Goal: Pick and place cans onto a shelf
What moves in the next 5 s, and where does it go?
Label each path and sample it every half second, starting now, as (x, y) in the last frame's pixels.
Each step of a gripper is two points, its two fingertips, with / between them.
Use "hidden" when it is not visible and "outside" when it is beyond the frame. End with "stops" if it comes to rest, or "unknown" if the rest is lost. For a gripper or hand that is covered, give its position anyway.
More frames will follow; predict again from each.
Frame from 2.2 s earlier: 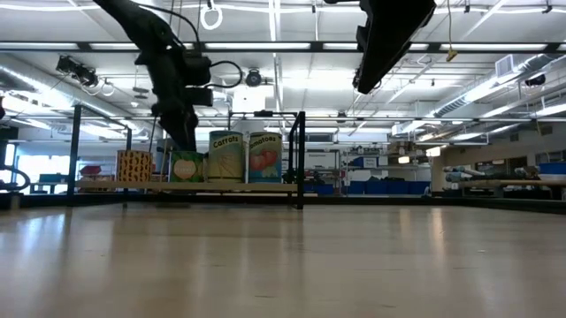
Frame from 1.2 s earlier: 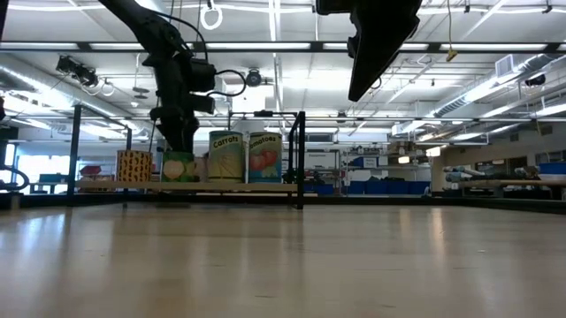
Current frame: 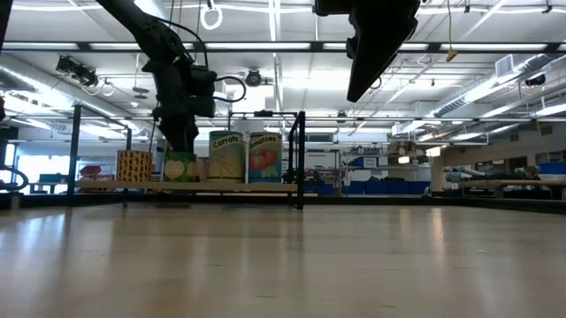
robot's left gripper: (187, 163)/(181, 159) (185, 157)/(182, 153) (179, 131)/(178, 120) (83, 73)/(55, 37) outside outside outside outside outside outside outside
robot's right gripper: (355, 95)/(352, 101) (354, 96)/(352, 103) (350, 93)/(347, 100) (347, 53)/(347, 66) outside outside outside outside outside outside outside

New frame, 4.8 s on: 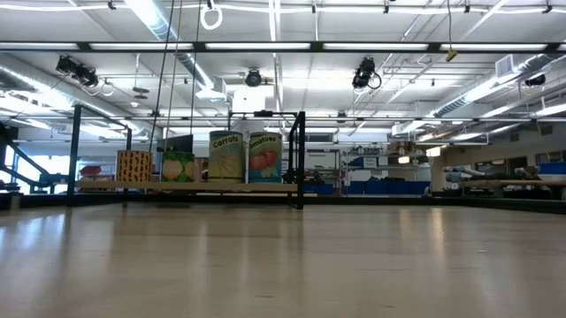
short orange and white can: hidden hidden hidden hidden hidden (123, 66) (156, 97) (152, 139) (148, 159) (147, 165) (147, 167)
robot's left gripper: outside outside outside outside (9, 103)/outside (140, 42)/(129, 25) (154, 93)/(152, 90) (150, 134)/(154, 133) (144, 153)/(147, 152) (147, 159)/(152, 158) (148, 160)/(153, 158)
robot's right gripper: outside outside outside outside outside (353, 13)/(354, 33) (394, 87)/(388, 95) (386, 108)/(376, 113) (382, 110)/(373, 114) stops

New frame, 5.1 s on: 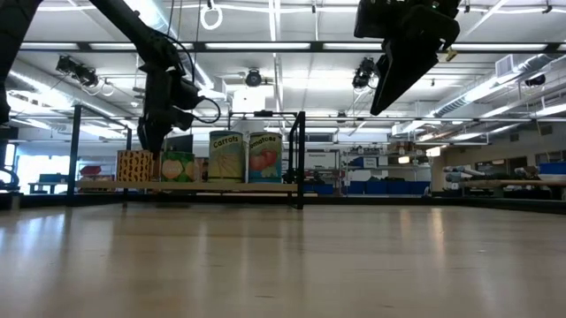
robot's left gripper: (147, 160)/(152, 158) (145, 164)/(151, 162) (143, 164)/(150, 161) (141, 157)/(149, 152) (174, 109)/(183, 99) (203, 28)/(202, 25) (194, 41)/(193, 39) (153, 52)/(151, 51) (142, 59)/(140, 57) (144, 63)/(143, 62) (149, 72)/(148, 71)
robot's right gripper: (380, 110)/(374, 115) (381, 109)/(375, 115) (380, 109)/(375, 115) (380, 109)/(375, 115) (349, 101)/(344, 103) (336, 64)/(336, 64) (383, 25)/(382, 26) (422, 39)/(421, 41) (451, 35)/(449, 37) (450, 76)/(448, 78) (453, 71)/(452, 73)

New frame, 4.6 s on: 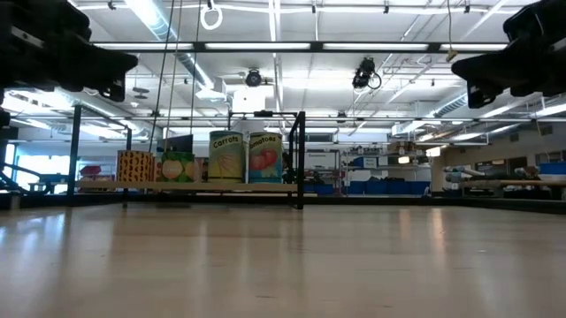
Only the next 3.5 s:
robot's left gripper: (136, 62)/(134, 61) (149, 72)/(148, 71) stops

